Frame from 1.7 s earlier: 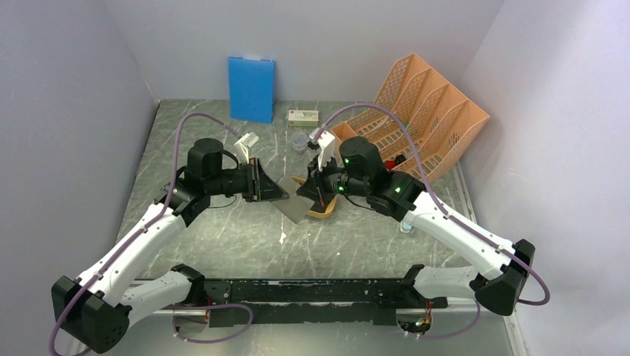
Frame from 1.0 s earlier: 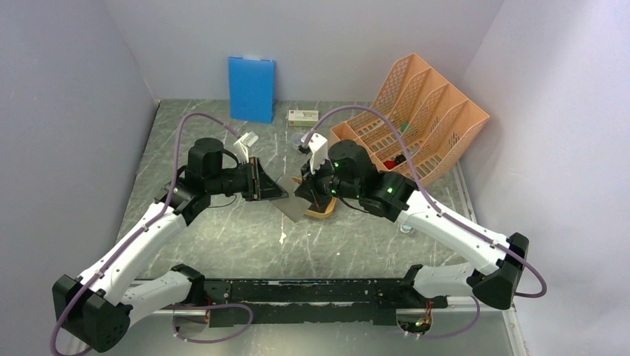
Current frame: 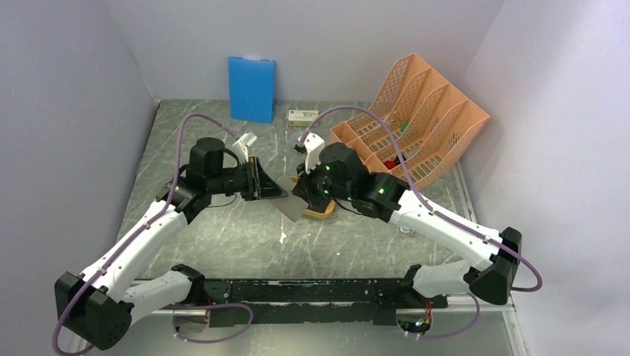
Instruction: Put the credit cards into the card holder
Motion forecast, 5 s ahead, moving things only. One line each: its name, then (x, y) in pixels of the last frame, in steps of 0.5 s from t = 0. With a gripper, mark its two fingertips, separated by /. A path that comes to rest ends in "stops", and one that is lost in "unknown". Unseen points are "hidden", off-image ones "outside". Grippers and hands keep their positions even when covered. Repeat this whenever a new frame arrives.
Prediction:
robot's right gripper: (293, 191)/(293, 191) (290, 193)/(290, 193) (284, 193)/(284, 193) (286, 193)/(286, 193) (287, 190)/(287, 190) (289, 190)/(291, 189) (292, 194)/(299, 190) (291, 185)/(300, 180) (293, 191)/(297, 188) stops

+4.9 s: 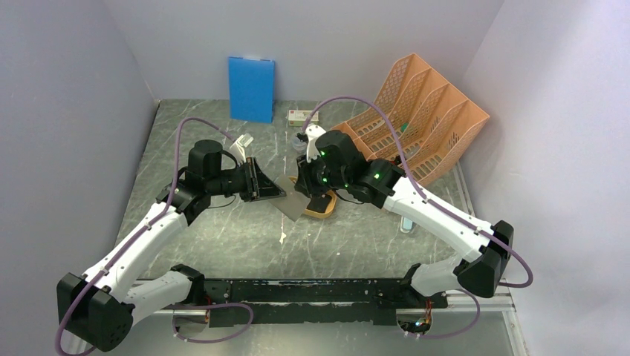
grey card holder: (289, 198) (289, 198) (290, 196) (290, 196) (290, 196) (288, 195) (280, 200) (270, 208) (258, 220) (261, 229) (261, 229)
robot's left gripper: (282, 194)/(284, 193) (282, 193)/(284, 193) (284, 191)/(285, 190) (284, 191)/(286, 190) (284, 192)/(285, 191) (283, 191)/(285, 190) (282, 192)/(284, 191) (279, 191)/(281, 190) (253, 217)/(256, 216) (240, 233)/(259, 225) (227, 202)/(253, 195)
robot's right gripper: (296, 187)/(299, 185) (301, 184)/(301, 184) (299, 188)/(299, 188) (295, 189)/(295, 189) (293, 190)/(293, 190) (291, 190)/(291, 190) (289, 191)/(289, 191) (280, 204)/(291, 194) (298, 202)/(318, 188) (307, 188)/(332, 181) (324, 174)/(354, 173)

